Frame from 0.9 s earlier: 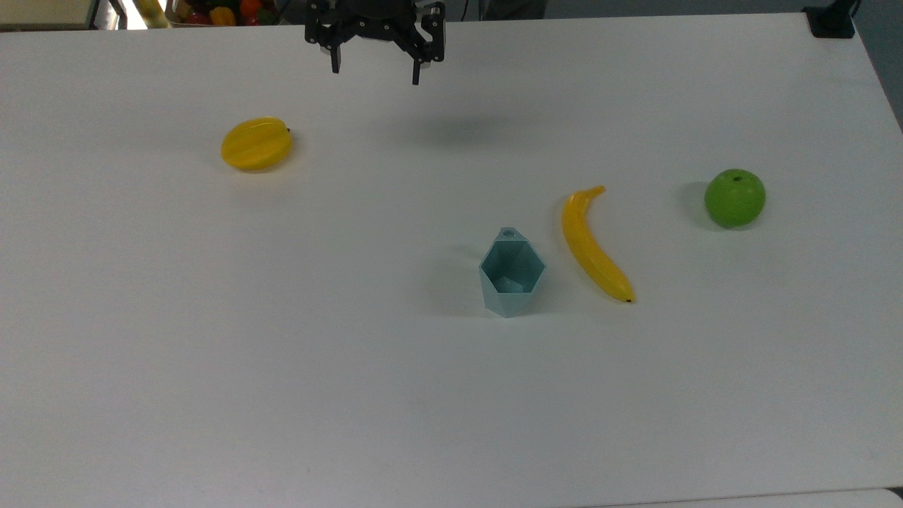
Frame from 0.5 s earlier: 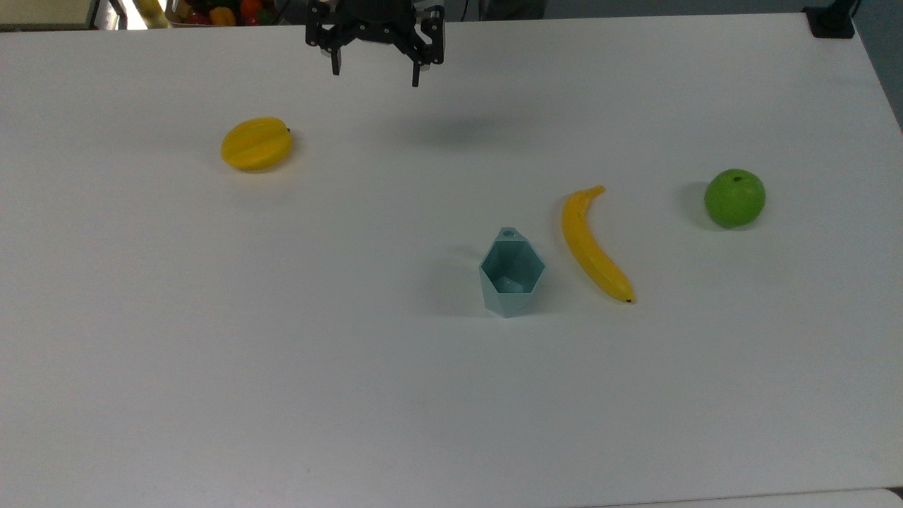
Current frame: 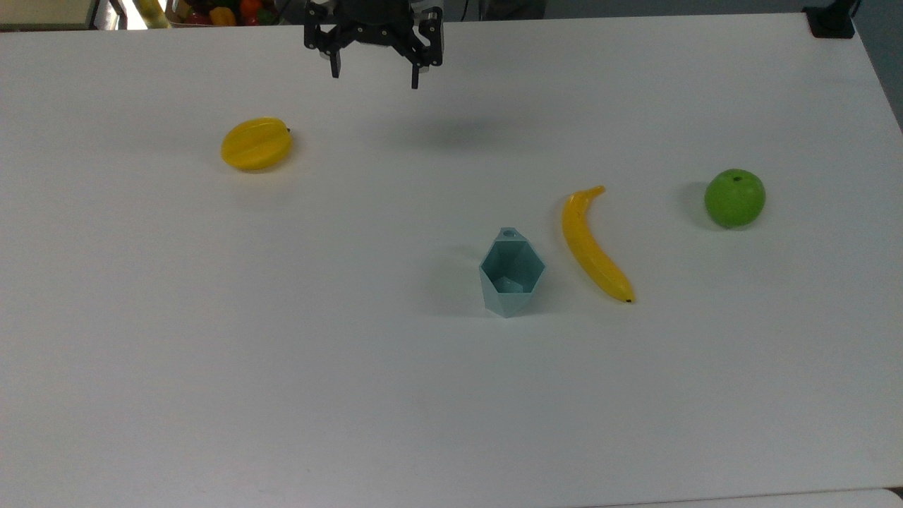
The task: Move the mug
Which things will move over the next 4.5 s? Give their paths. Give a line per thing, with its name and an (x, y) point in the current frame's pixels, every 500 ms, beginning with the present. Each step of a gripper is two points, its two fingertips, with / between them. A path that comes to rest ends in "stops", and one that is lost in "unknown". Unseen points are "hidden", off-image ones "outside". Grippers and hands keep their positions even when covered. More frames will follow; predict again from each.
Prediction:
teal hexagonal mug: (511, 274) (511, 274) (511, 274) (510, 274) (508, 275) (454, 223) (414, 183) (400, 167) stops
gripper: (341, 77)/(411, 85) (427, 141)/(496, 138) (479, 204)/(542, 201) (494, 243)/(528, 244) (501, 247)/(517, 247) (451, 200)/(467, 202) (409, 155)/(424, 158) (388, 135)/(421, 144) (380, 97)/(441, 111) (324, 51)/(397, 59)

